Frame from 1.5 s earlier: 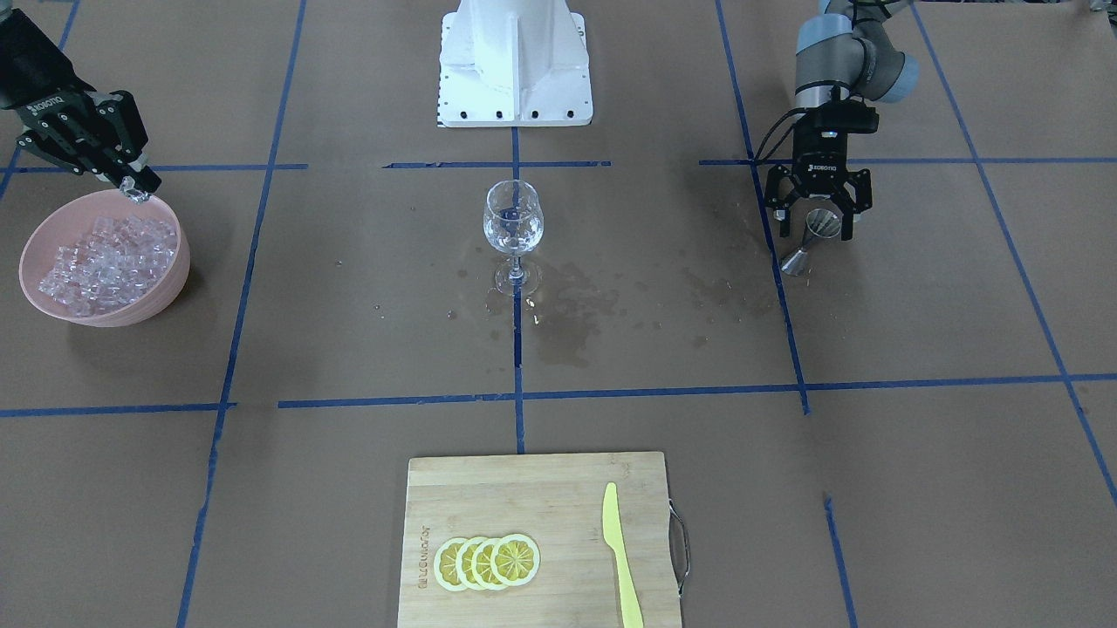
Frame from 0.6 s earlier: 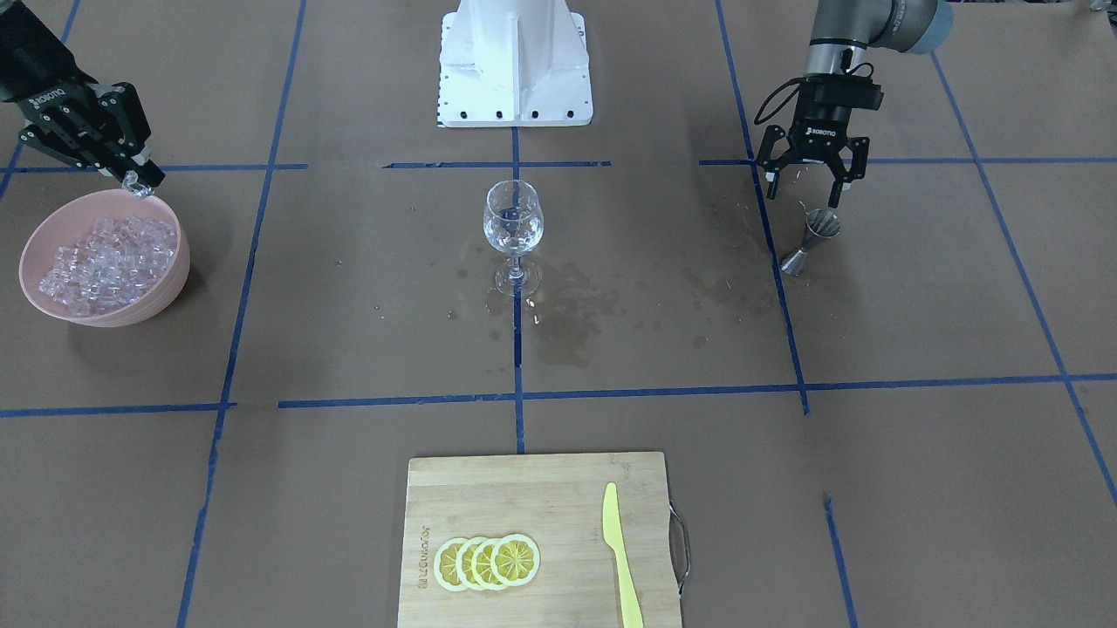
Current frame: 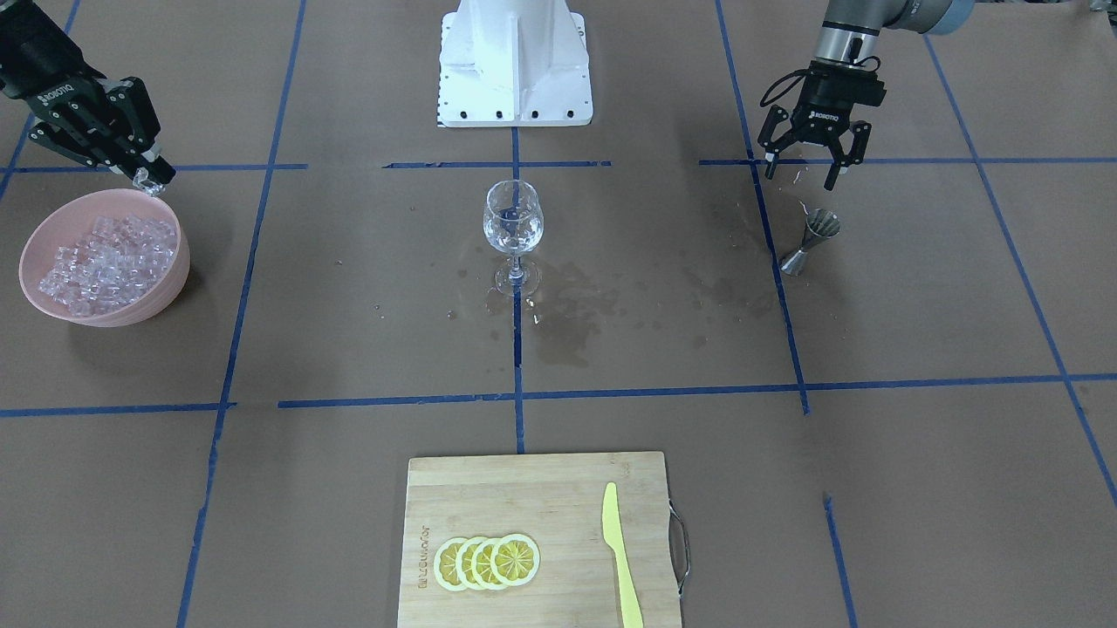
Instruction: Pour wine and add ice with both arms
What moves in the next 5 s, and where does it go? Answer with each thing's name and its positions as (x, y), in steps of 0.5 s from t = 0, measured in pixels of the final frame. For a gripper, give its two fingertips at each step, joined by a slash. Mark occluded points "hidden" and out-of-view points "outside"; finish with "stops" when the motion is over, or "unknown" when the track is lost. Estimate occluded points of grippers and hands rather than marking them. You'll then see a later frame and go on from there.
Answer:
clear ice cube: (150, 181) (216, 174) (282, 168) (361, 159) (431, 156) (464, 164) (496, 172) (505, 176) (509, 179) (512, 214) (513, 232)
robot's left gripper: (825, 190)/(770, 179) (828, 171)/(775, 159) (821, 149)/(768, 136) (821, 137)/(768, 126) (823, 115)/(768, 106) (822, 97)/(766, 89) (831, 92)/(773, 80) (844, 77)/(783, 66) (845, 70)/(784, 58) stops
robot's right gripper: (173, 182)/(159, 188) (226, 171)/(213, 178) (291, 162)/(278, 169) (390, 160)/(375, 166) (453, 154)/(438, 159) (487, 160)/(471, 165) (515, 172)/(500, 177) (526, 178)/(510, 183) (528, 180)/(512, 185) (538, 176)/(499, 188) (549, 167)/(493, 185)

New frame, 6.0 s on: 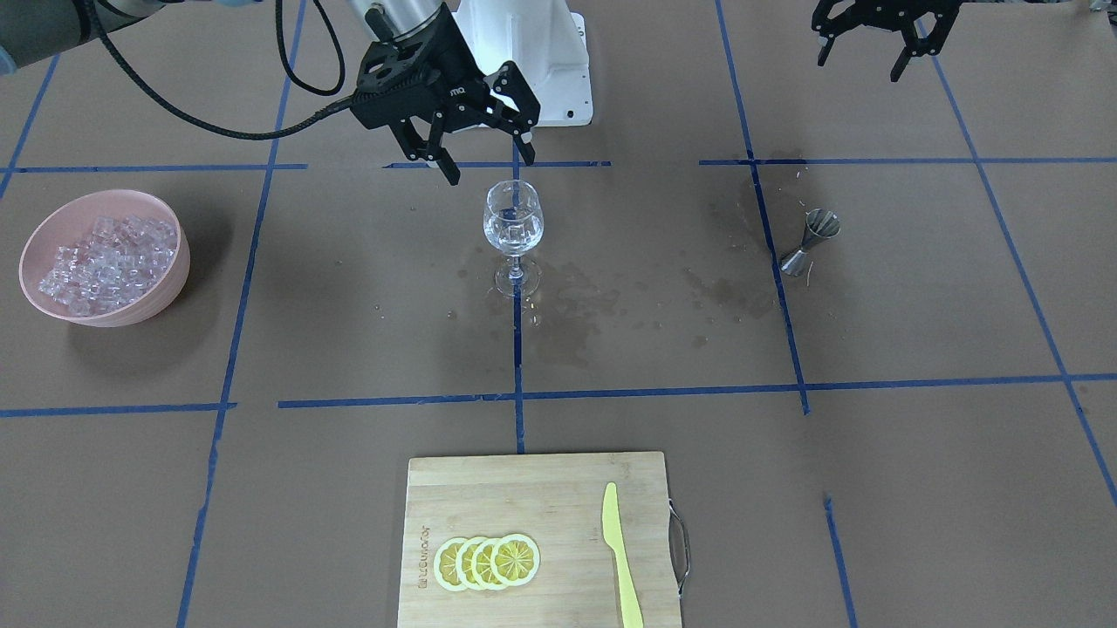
robot's left gripper: (892, 80)/(824, 65) (960, 98)/(880, 85) (1067, 146)/(978, 132) outside/(1083, 189) outside outside outside outside outside stops
robot's right gripper: (531, 162)/(462, 181) (428, 200)/(351, 212) (279, 248)/(195, 260) (147, 275)/(51, 289) outside outside outside outside outside outside outside

